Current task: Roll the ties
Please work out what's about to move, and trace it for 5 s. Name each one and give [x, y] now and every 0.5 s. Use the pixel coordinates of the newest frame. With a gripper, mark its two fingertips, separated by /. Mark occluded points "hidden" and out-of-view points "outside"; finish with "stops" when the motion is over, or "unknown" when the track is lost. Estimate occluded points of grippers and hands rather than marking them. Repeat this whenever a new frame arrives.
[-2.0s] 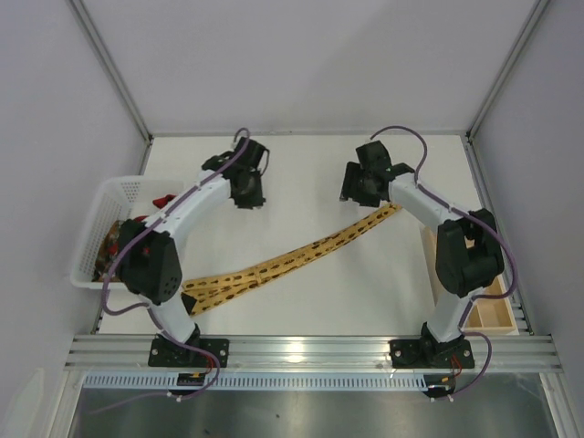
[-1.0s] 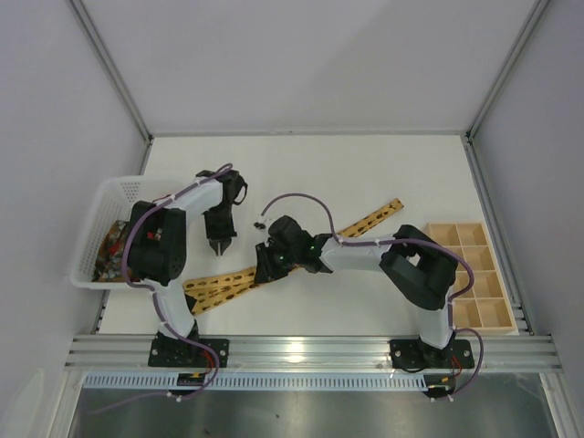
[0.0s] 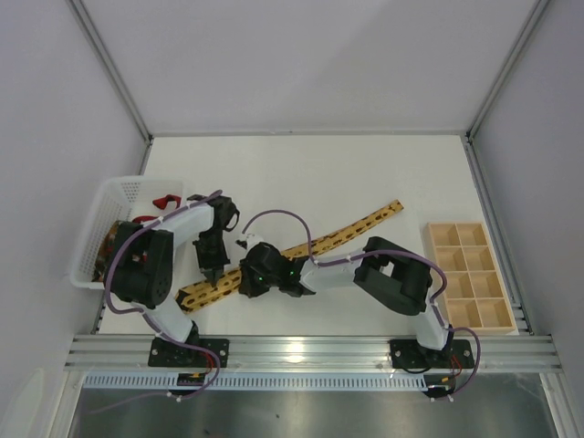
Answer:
robot's left gripper: [213, 285]/[213, 285] [251, 229]/[255, 228] [351, 185]/[351, 185] [394, 186]/[394, 186] [393, 198]/[393, 198] [387, 206]/[387, 206] [354, 206]/[354, 206] [336, 208]/[336, 208] [340, 221]/[340, 221] [331, 210]/[331, 210] [340, 211]/[340, 211]
robot's right gripper: [241, 290]/[241, 290] [288, 250]/[290, 249] [385, 184]/[392, 187] [394, 184]/[409, 191] [391, 202]/[397, 206] [400, 194]/[409, 200] [378, 223]/[378, 223] [357, 244]/[357, 244] [349, 233]/[349, 233] [404, 212]/[418, 219] [447, 241]/[453, 246]

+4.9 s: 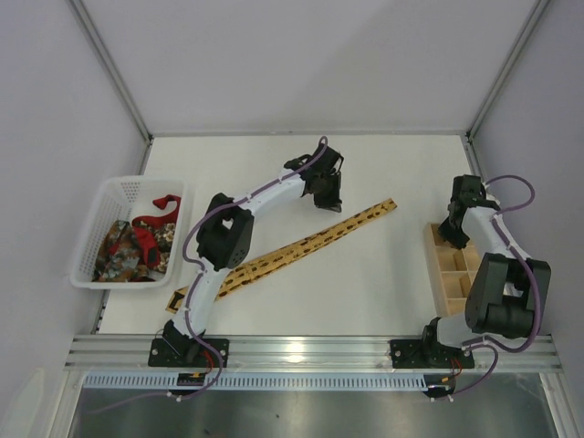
wooden compartment tray: [472, 276] [473, 240] [458, 222] stops
robot's left gripper: [339, 211]/[339, 211] [347, 210]/[347, 210] [356, 202]/[356, 202] [354, 206]/[354, 206] [347, 211]/[347, 211] [349, 216]/[349, 216] [370, 242]/[370, 242] [389, 263]/[389, 263] [397, 260]/[397, 260] [391, 262]/[391, 262] [380, 250]/[380, 250]
robot's right gripper: [447, 240]/[453, 245] [448, 207]/[458, 214] [422, 192]/[440, 198] [406, 192]/[423, 197] [365, 188]/[379, 190] [372, 223]/[385, 227] [402, 231]/[417, 238] [415, 254]/[427, 264] [416, 252]/[428, 262] [414, 253]/[426, 262] [402, 233]/[416, 239]

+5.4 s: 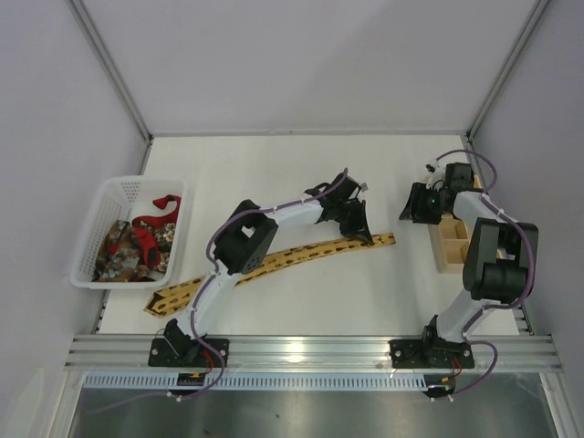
yellow patterned tie: [258, 266] [254, 266] [254, 266] [253, 266] [251, 266] [249, 267] [243, 269] [236, 271] [229, 273] [223, 276] [221, 276]
robot's left gripper: [370, 242]/[370, 242] [364, 236]/[364, 236] [363, 236]/[363, 236] [363, 236]/[363, 236] [362, 236]/[362, 236] [362, 237]/[362, 237] [354, 242]/[354, 242] [335, 249]/[335, 249] [325, 247]/[325, 247] [324, 249]/[324, 249] [314, 241]/[314, 240]
robot's right gripper: [400, 217]/[412, 219] [384, 226]/[393, 228] [381, 227]/[388, 229] [381, 230]/[383, 231] [372, 221]/[372, 221] [361, 230]/[361, 230] [360, 236]/[360, 236] [360, 237]/[360, 237] [358, 238]/[358, 238] [337, 243]/[337, 243] [340, 244]/[340, 244]

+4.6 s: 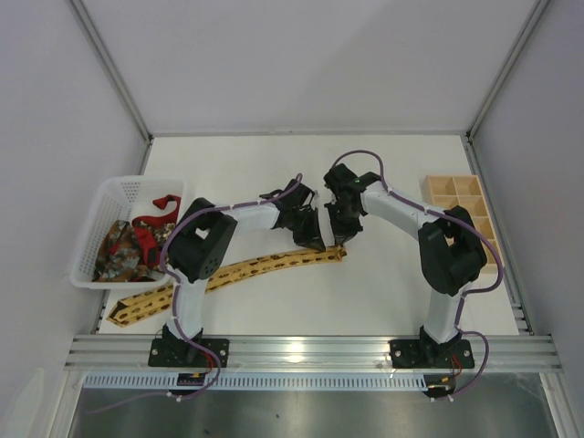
yellow patterned tie: [221, 276] [221, 276] [217, 277] [215, 278] [213, 279] stops
robot's left gripper: [324, 249]/[324, 249] [311, 240]/[311, 240] [312, 246]/[312, 246] [313, 246]/[313, 246] [313, 247]/[313, 247] [308, 247]/[308, 247] [304, 253]/[304, 253] [308, 254]/[308, 254] [310, 255]/[310, 255] stops
robot's right gripper: [338, 244]/[338, 244] [340, 244]/[340, 244] [328, 250]/[328, 250] [319, 254]/[319, 254] [313, 256]/[314, 256] [307, 256]/[312, 257] [310, 258]/[312, 258] [312, 258]/[312, 258] [310, 258]/[310, 258] [311, 257]/[311, 257] [315, 240]/[320, 240]

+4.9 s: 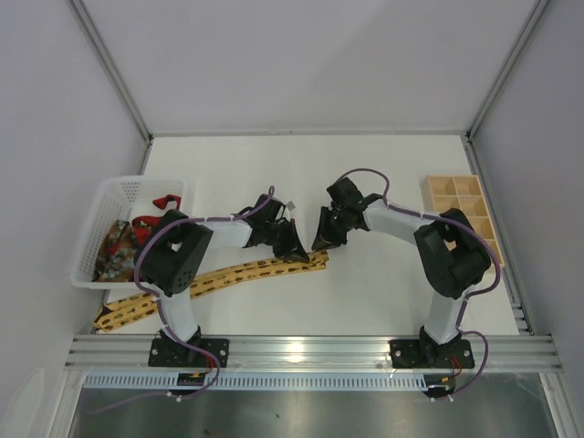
robot's right gripper: [313, 248]/[316, 249] [320, 232]/[346, 243] [310, 219]/[329, 244] [309, 232]/[323, 259] [315, 245]/[326, 272] [314, 245]/[323, 267] [318, 254]/[322, 262] [316, 246]/[328, 272] [313, 237]/[327, 261] [314, 243]/[325, 259] [317, 248]/[322, 256]

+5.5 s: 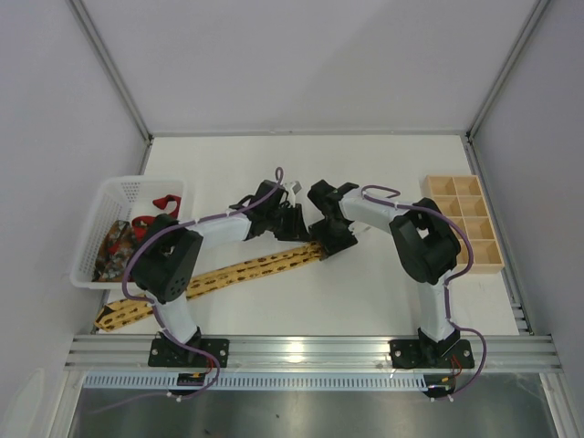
robot's left gripper: [305, 239]/[309, 239] [297, 240]/[301, 240] [300, 243]/[301, 243] [272, 231]/[291, 228] [283, 234]/[303, 245] [286, 250]/[297, 270] [284, 248]/[293, 267] [289, 250]/[293, 258] [290, 244]/[299, 260] [305, 239]/[314, 256] [313, 239]/[320, 254]
robot's right gripper: [314, 245]/[323, 260] [316, 248]/[321, 256] [313, 244]/[320, 256] [309, 242]/[328, 264] [341, 217]/[369, 228] [339, 215]/[359, 221] [335, 216]/[352, 223] [331, 220]/[348, 227] [335, 219]/[353, 228] [345, 217]/[363, 228] [347, 219]/[364, 229]

